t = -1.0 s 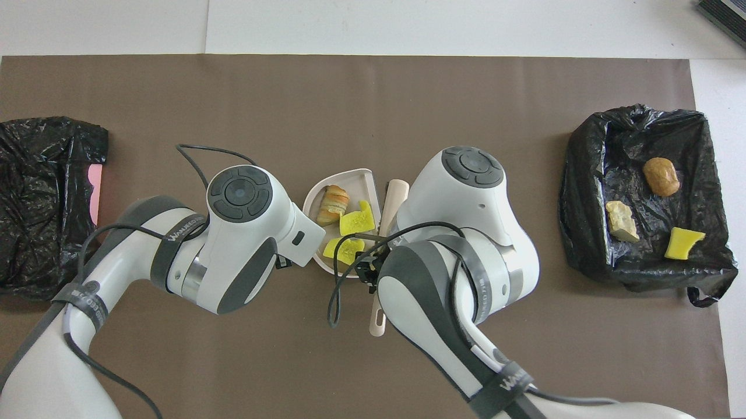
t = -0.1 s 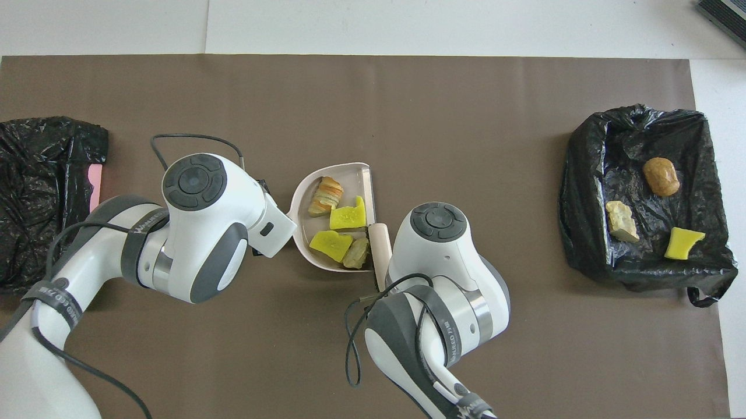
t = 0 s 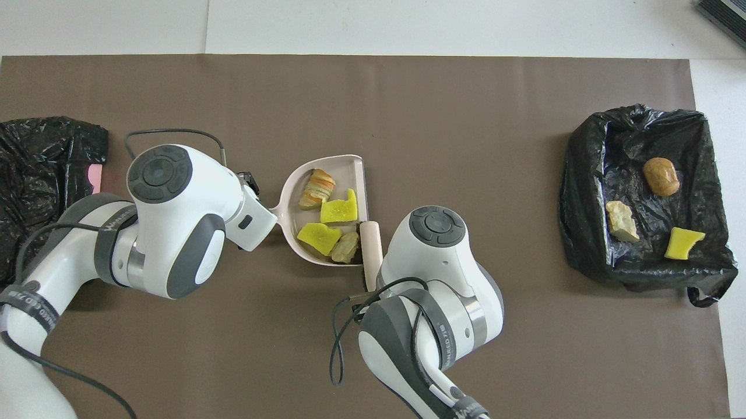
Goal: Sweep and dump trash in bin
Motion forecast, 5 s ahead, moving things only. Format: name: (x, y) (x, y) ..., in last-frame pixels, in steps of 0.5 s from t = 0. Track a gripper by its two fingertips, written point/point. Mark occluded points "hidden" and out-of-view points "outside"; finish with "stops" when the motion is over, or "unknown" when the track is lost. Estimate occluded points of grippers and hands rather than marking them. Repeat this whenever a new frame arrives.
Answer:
beige dustpan: (312, 212) (239, 198) (125, 185) (31, 201) (2, 233) hidden hidden hidden hidden hidden (75, 168)
beige hand brush: (378, 301) (401, 293) (392, 328) (388, 351) stops
striped croissant piece: (317, 187) (240, 178) (123, 169) hidden hidden hidden hidden (24, 256) stops
notched yellow sponge piece: (339, 207) (265, 194) (150, 178) hidden hidden hidden hidden (2, 227) hidden hidden hidden
yellow sponge piece: (318, 237) (247, 227) (140, 216) hidden hidden hidden hidden hidden hidden hidden hidden
pale bread chunk: (345, 247) (279, 231) (174, 211) (50, 220) hidden hidden hidden hidden hidden hidden hidden
robot's left gripper: (262, 223)/(260, 208) (192, 216)/(190, 200) (53, 227)/(47, 212) outside outside outside outside outside outside outside (7, 217)/outside
robot's right gripper: (388, 324)/(375, 326) (407, 319)/(393, 320) (396, 369)/(382, 370) (403, 389)/(390, 390) (397, 385)/(385, 385) (397, 357)/(365, 360) (442, 255)/(395, 253) (529, 197)/(478, 191) (614, 197)/(552, 189) (707, 204)/(636, 195) outside/(699, 202)

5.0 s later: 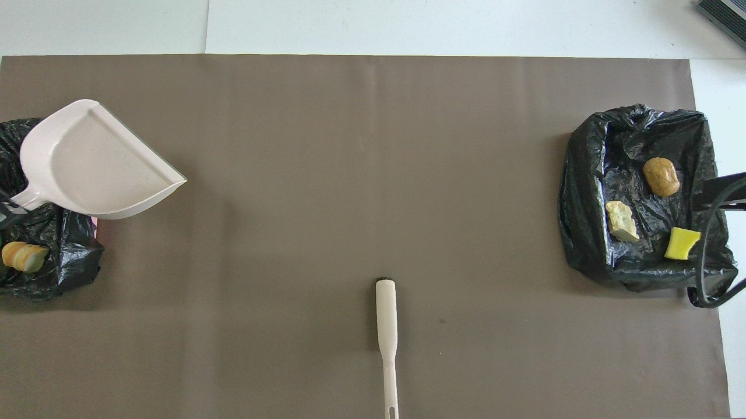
beige dustpan: (84, 166) (207, 147) (302, 140) (352, 146) (372, 154) (378, 159) stops
robot's left gripper: (23, 215)/(9, 203) (188, 189)/(172, 182) (304, 182)/(288, 180) (360, 185)/(344, 185) (386, 195)/(372, 195) (387, 186)/(354, 187) (326, 151)/(278, 148) (212, 159)/(156, 147) (154, 173)/(92, 157) (84, 185)/(18, 174) (82, 185)/(17, 172)
robot's right gripper: outside/(700, 203) outside/(701, 200) outside/(704, 200) outside/(695, 214) outside/(688, 230) outside/(687, 221) stops

